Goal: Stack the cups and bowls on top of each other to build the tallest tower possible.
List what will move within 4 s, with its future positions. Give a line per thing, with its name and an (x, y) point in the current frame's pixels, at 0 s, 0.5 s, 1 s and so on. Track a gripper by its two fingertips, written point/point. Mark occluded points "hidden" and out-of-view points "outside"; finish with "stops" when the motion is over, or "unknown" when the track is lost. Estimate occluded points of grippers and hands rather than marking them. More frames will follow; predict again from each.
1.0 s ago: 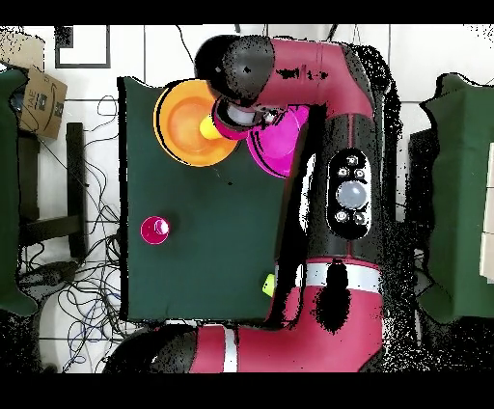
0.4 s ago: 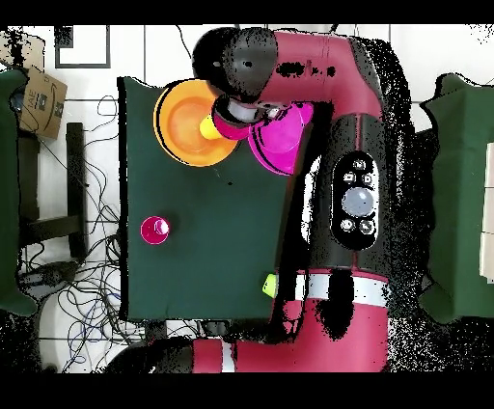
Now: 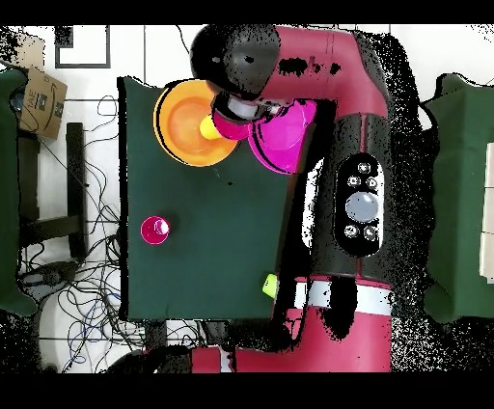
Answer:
magenta bowl: (289, 133) (291, 130) (287, 128) (273, 123) (247, 114) (220, 107) (206, 103) (198, 101) (197, 104)
gripper: (260, 102)/(260, 102) (261, 98)/(261, 98) (257, 98)/(257, 98) (246, 97)/(246, 97) (215, 85)/(215, 85) (187, 79)/(187, 79) (171, 80)/(171, 80) (161, 87)/(161, 87) (152, 95)/(152, 95)

